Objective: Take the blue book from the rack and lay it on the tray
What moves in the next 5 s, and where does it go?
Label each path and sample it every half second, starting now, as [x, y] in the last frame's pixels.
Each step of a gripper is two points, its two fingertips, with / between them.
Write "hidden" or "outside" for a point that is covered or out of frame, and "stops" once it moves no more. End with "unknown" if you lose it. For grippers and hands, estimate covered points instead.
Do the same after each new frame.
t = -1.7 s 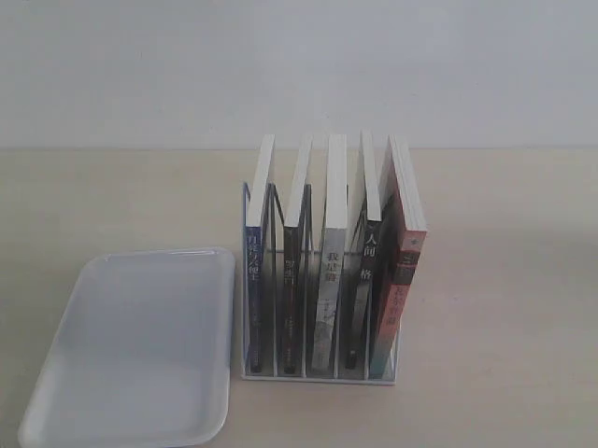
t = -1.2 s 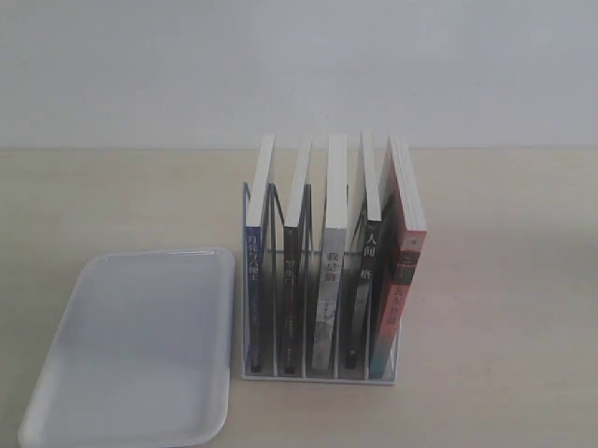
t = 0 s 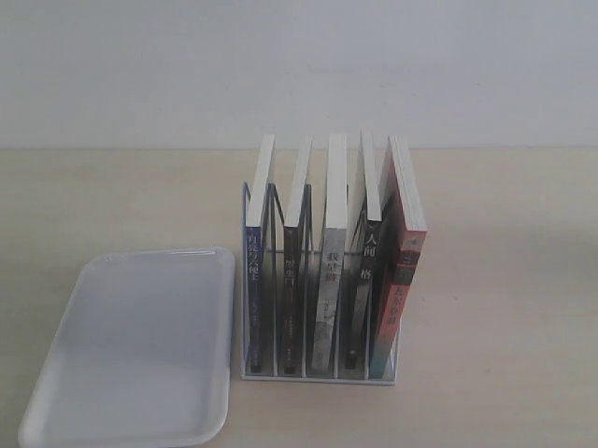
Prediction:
robot's right gripper: outside outside [503, 136]/[505, 136] [482, 184]/[484, 183] [379, 148]/[459, 124] [376, 168]/[438, 160] [369, 175]/[425, 166] [387, 169]/[445, 158] [391, 183]/[427, 176] [386, 196]/[434, 186] [400, 193]/[422, 188]

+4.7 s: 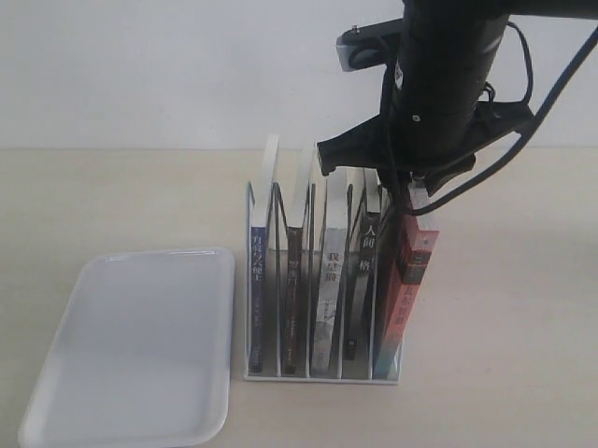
red and teal book: [404, 255] [409, 248] [415, 241] [420, 230] [423, 217] [425, 194] [426, 177] [424, 189] [418, 226] [415, 246] [408, 248]
white book: [332, 252] [337, 252] [342, 252] [346, 252] [349, 252] [340, 252] stops
black book: [363, 241] [370, 242] stops
dark brown book: [298, 252] [303, 252] stops
robot's right gripper: [395, 194]/[427, 187] [400, 193]/[422, 188] [407, 187]/[430, 182] [418, 146]/[442, 142] [418, 144]/[442, 139] [419, 117]/[444, 112] [418, 98]/[443, 93] [416, 108]/[440, 103] [412, 161]/[436, 157] [406, 175]/[429, 171] [404, 171]/[433, 166]

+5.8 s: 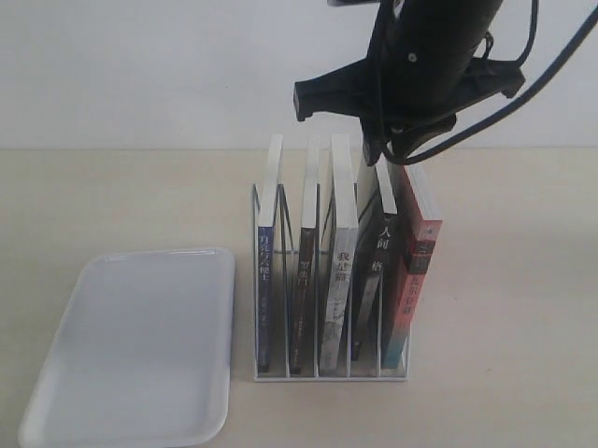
white book: [340, 252] [340, 252] [340, 252] [340, 252] [335, 249] [330, 249] [324, 249] [338, 250] stops
robot's right gripper: [370, 157]/[399, 153] [365, 163]/[393, 159] [353, 161]/[381, 157] [338, 156]/[367, 152] [331, 166]/[358, 162] [329, 165]/[357, 161] [315, 167]/[374, 156] [327, 158]/[372, 151] [327, 164]/[372, 157] [324, 184]/[368, 177] [324, 186]/[367, 179]

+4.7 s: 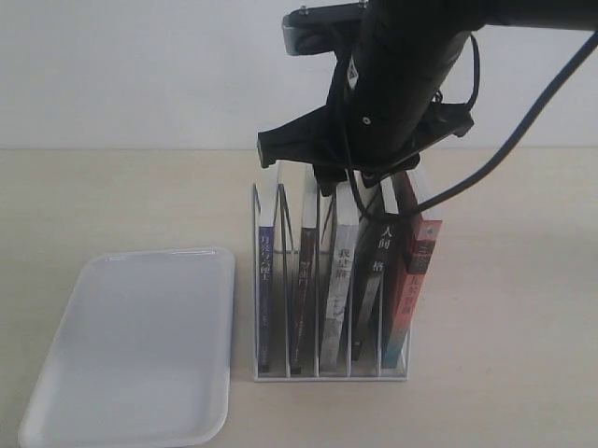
white book: [340, 250] [340, 250] [340, 250] [341, 250] [346, 243] [351, 236] [356, 228] [358, 211] [361, 199] [357, 198] [351, 224]
robot's right gripper: [324, 187]/[367, 179] [324, 186]/[367, 179] [322, 187]/[366, 182] [315, 212]/[357, 206] [328, 210]/[349, 206] [335, 185]/[357, 183] [340, 169]/[364, 167] [345, 140]/[370, 139] [347, 135]/[372, 133] [344, 125]/[369, 122] [337, 176]/[359, 174]

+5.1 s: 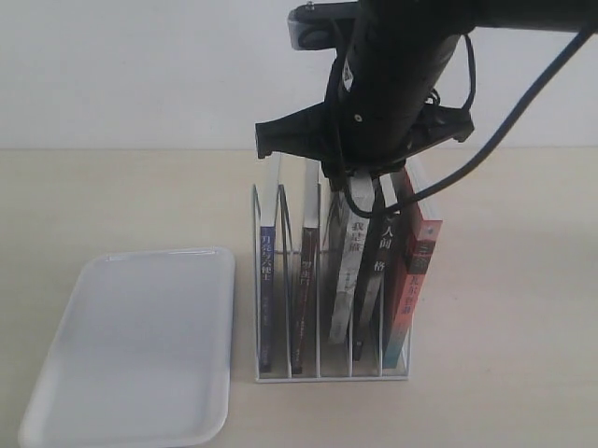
blue book: [269, 250] [269, 250] [269, 250] [269, 250] [269, 250] [269, 250] [269, 250] [274, 251] [283, 249] [277, 231] [263, 163]
white book: [350, 231] [345, 239] [346, 248] [349, 254] stops
robot's right gripper: [335, 179]/[357, 177] [329, 185]/[351, 183] [329, 202]/[351, 200] [318, 200]/[362, 194] [290, 115]/[334, 115] [235, 176]/[278, 173] [251, 183]/[292, 178] [255, 202]/[294, 197] [269, 201]/[282, 199] [258, 171]/[272, 168] [239, 89]/[255, 85]

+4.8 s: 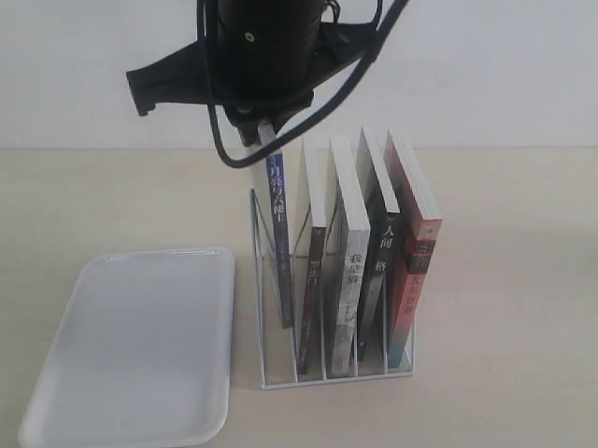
blue book: [271, 194] [252, 116] [257, 42] [170, 59] [124, 121] [106, 200] [103, 231] [112, 239] [121, 259] [133, 349] [133, 353]
robot's right gripper: [248, 131]/[264, 127] [227, 26]/[243, 22] outside outside [71, 74]/[80, 60] [74, 188]/[77, 174] [68, 225]/[68, 212] [92, 233]/[92, 220] [100, 268]/[103, 206] [86, 253]/[91, 172] [59, 131]/[59, 131]

